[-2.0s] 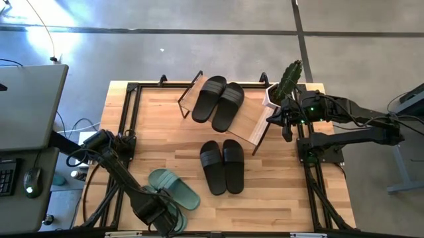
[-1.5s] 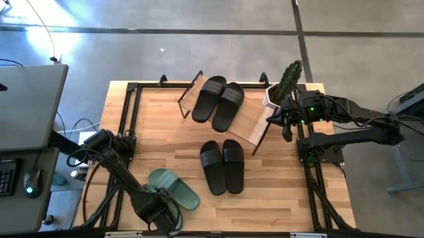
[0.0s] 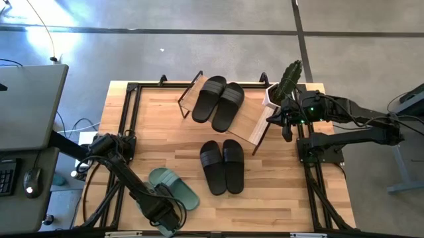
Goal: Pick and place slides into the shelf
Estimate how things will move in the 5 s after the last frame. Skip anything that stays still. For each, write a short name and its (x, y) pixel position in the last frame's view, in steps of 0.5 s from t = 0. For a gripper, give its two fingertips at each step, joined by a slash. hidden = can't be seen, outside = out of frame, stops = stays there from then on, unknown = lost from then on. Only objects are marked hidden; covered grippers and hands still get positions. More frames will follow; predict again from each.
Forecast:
green slide sandal: (156, 214) (156, 213) (175, 212) (196, 189) (164, 155) (163, 149) (172, 138) (180, 132) (184, 129) stops
robot's left gripper: (145, 202)/(151, 208) (148, 204)/(148, 204) (161, 210)/(161, 211) (194, 173)/(194, 173) (164, 141)/(164, 141) (163, 137)/(163, 137) (175, 127)/(175, 127) (184, 120)/(184, 120) stops

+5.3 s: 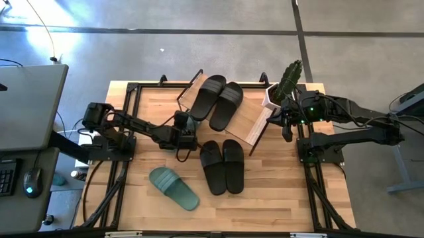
robot's left gripper: (184, 121)/(183, 123) (179, 124)/(177, 129) (173, 123)/(173, 130) (169, 166)/(168, 171) (171, 183)/(170, 188) (174, 188)/(176, 193) (167, 184)/(170, 188) (169, 183)/(172, 187) (167, 183)/(170, 187) (160, 179)/(163, 183) (163, 175)/(165, 179)

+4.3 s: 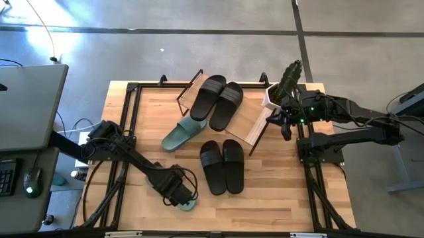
green slide sandal: (171, 189) (168, 187) (166, 184) (164, 182) stops
black slide sandal: (233, 166) (233, 166) (233, 166) (233, 166) (233, 166) (233, 166) (233, 166) (233, 165) (233, 163) (233, 157) (236, 153)
robot's left gripper: (164, 183)/(167, 187) (159, 174)/(162, 178) (164, 176)/(167, 180) (165, 175)/(167, 179) (165, 175)/(167, 179) (166, 174)/(167, 179) (168, 172)/(169, 176) stops
robot's right gripper: (266, 120)/(266, 120) (264, 117)/(264, 117) (262, 122)/(262, 122) (268, 132)/(266, 127) (253, 146)/(252, 139) (231, 161)/(231, 156) (231, 165)/(232, 160) (233, 161)/(233, 156) (233, 159)/(233, 154) (231, 151)/(232, 150) (239, 150)/(239, 150)

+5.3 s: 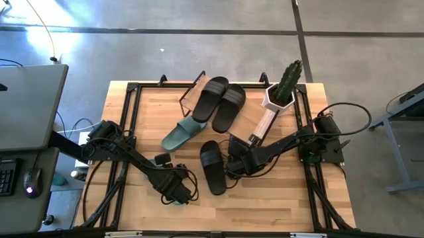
black slide sandal: (213, 167) (213, 167) (213, 167) (213, 167) (213, 167) (213, 167) (213, 166) (213, 164) (213, 161) (216, 161) (218, 158)
robot's left gripper: (169, 171)/(170, 176) (169, 171)/(170, 176) (175, 174)/(176, 179) (206, 185)/(205, 191) (213, 167)/(213, 173) (211, 166)/(212, 171) (212, 160)/(213, 164) (213, 154)/(213, 157) (214, 154)/(214, 154) (222, 155)/(222, 155) (222, 153)/(222, 153)
robot's right gripper: (240, 150)/(240, 150) (235, 152)/(235, 152) (231, 158)/(232, 155) (239, 159)/(240, 155) (258, 157)/(259, 153) (271, 149)/(273, 146) stops

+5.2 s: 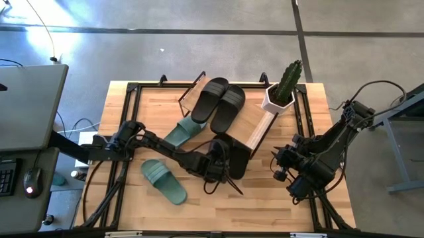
black slide sandal: (218, 157) (218, 157) (218, 157) (218, 157) (218, 157) (218, 157) (218, 157) (220, 152) (221, 146) (222, 143) (222, 140)
robot's left gripper: (222, 151)/(222, 151) (221, 149)/(218, 153) (216, 145)/(214, 153) (209, 194)/(208, 200) (208, 215)/(208, 216) (212, 199)/(212, 199) (206, 190)/(207, 190) (209, 180)/(209, 180) (212, 167)/(212, 167) (214, 170)/(214, 170) (213, 185)/(213, 185)
robot's right gripper: (272, 151)/(274, 148) (272, 152)/(274, 148) (272, 152)/(274, 148) (273, 153)/(274, 149) (280, 161)/(281, 157) (282, 173)/(283, 169) (282, 173)/(283, 169) (280, 169)/(281, 165) stops

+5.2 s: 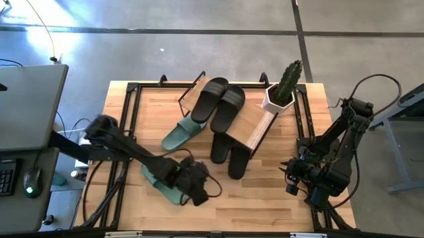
black slide sandal: (240, 153) (240, 153) (240, 153) (240, 153) (240, 151) (241, 146) (241, 144) (242, 141) stops
robot's left gripper: (207, 181)/(207, 181) (194, 163)/(194, 163) (199, 159)/(199, 159) (198, 164)/(198, 164) (198, 164)/(198, 164) (198, 163)/(198, 163) (198, 162)/(198, 162) (197, 156)/(197, 156) (207, 154)/(207, 154) (201, 142)/(201, 142) (204, 144)/(204, 144)
robot's right gripper: (279, 168)/(280, 164) (276, 171)/(277, 168) (259, 186)/(259, 183) (250, 183)/(250, 183) (240, 179)/(240, 179) (235, 170)/(235, 170) (233, 164)/(233, 164) (234, 171)/(234, 171) (255, 164)/(255, 164) (264, 165)/(264, 165) (272, 169)/(272, 169)

